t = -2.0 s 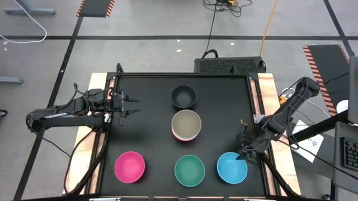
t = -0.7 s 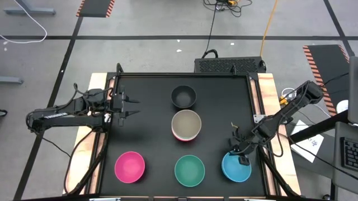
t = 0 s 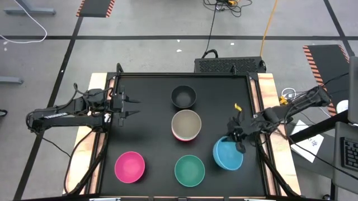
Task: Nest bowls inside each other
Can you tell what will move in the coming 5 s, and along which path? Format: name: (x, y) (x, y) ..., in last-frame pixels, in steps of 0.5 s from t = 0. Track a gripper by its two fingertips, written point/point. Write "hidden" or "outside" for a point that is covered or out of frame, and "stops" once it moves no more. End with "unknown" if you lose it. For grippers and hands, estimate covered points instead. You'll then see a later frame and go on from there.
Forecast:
blue bowl: (228, 154) (217, 128) (213, 118) (207, 113) (201, 114) (195, 116) (191, 119) (188, 124) (186, 124) (183, 126) (183, 124)
right gripper: (222, 141)/(221, 138) (215, 116)/(215, 113) (211, 106)/(210, 103) (204, 101)/(203, 98) (198, 103)/(197, 100) (192, 105)/(191, 102) (188, 109)/(187, 105) (185, 113)/(185, 110) (184, 113)/(183, 110) (181, 115)/(180, 112) (181, 115)/(179, 111)

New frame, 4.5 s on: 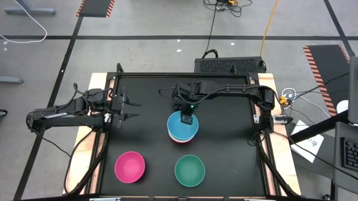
right gripper: (181, 115)/(180, 112) (181, 115)/(179, 111) (181, 116)/(177, 110) (182, 114)/(177, 108) (181, 112)/(178, 108) (182, 112)/(179, 108) (184, 111)/(181, 108) (186, 112)/(184, 109) (185, 113)/(182, 109) (186, 111)/(178, 107) (185, 108)/(176, 105)

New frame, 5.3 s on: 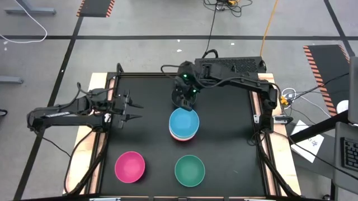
left gripper: (143, 116)/(144, 108) (145, 116)/(147, 108) (149, 116)/(151, 107) (158, 114)/(161, 106) (167, 112)/(170, 104) (172, 112)/(176, 105) (175, 111)/(178, 104) (173, 107)/(175, 101) (165, 105)/(167, 98) (156, 111)/(156, 103) (142, 125)/(142, 119)
right gripper: (185, 106)/(176, 103) (193, 105)/(187, 99) (200, 104)/(196, 95) (200, 103)/(198, 95) (201, 103)/(201, 95) (201, 103)/(201, 95) (200, 103)/(201, 95) (202, 104)/(203, 96) (207, 105)/(208, 97) (211, 106)/(212, 98) (213, 107)/(214, 100)

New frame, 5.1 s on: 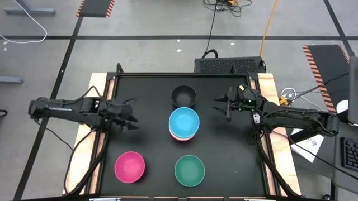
pink bowl: (130, 167) (130, 167) (130, 167) (130, 167) (130, 167) (130, 167) (129, 167) (129, 165) (147, 148) (167, 129) (176, 122)
left gripper: (139, 128)/(139, 121) (124, 152)/(129, 147) (124, 156)/(130, 152) (125, 157)/(131, 153) (125, 157)/(131, 154) (126, 158)/(131, 154) (129, 158)/(131, 155) (132, 154)/(134, 152) (150, 136)/(152, 134) (171, 117)/(173, 114) (181, 111)/(182, 108)

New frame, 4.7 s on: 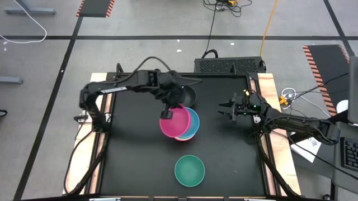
pink bowl: (175, 121) (177, 123) (179, 124) (182, 122) stops
left gripper: (180, 109)/(181, 107) (181, 112)/(183, 109) (183, 114)/(185, 111) (185, 112)/(187, 110) (185, 111)/(190, 108) (184, 111)/(192, 107) (183, 110)/(191, 105) (176, 111)/(182, 105) (167, 112)/(171, 107) (157, 114)/(159, 108) (153, 115)/(155, 109)
right gripper: (218, 111)/(218, 104) (218, 111)/(218, 104) (218, 111)/(218, 104) (218, 111)/(218, 104) (218, 111)/(218, 104) (218, 112)/(218, 105) (218, 112)/(218, 105) (216, 109)/(217, 103) (215, 105)/(215, 98) (213, 100)/(213, 94) (209, 95)/(210, 89)

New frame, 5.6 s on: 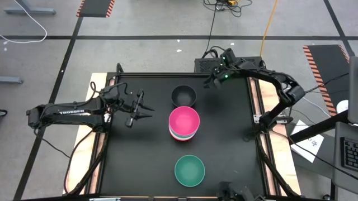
left gripper: (153, 116)/(155, 111) (153, 114)/(155, 109) (153, 113)/(154, 107) (153, 113)/(154, 107) (153, 113)/(154, 107) (152, 114)/(154, 108) (150, 117)/(152, 111) (146, 120)/(149, 114) (140, 122)/(143, 116) (134, 123)/(136, 118) (134, 123)/(136, 118)
right gripper: (204, 88)/(204, 83) (200, 91)/(201, 85) (197, 93)/(197, 87) (196, 93)/(196, 87) (196, 96)/(196, 90) (193, 95)/(193, 90) (192, 89)/(193, 84) (191, 84)/(192, 80) (190, 84)/(190, 81) (189, 84)/(187, 82) (186, 84)/(183, 82)

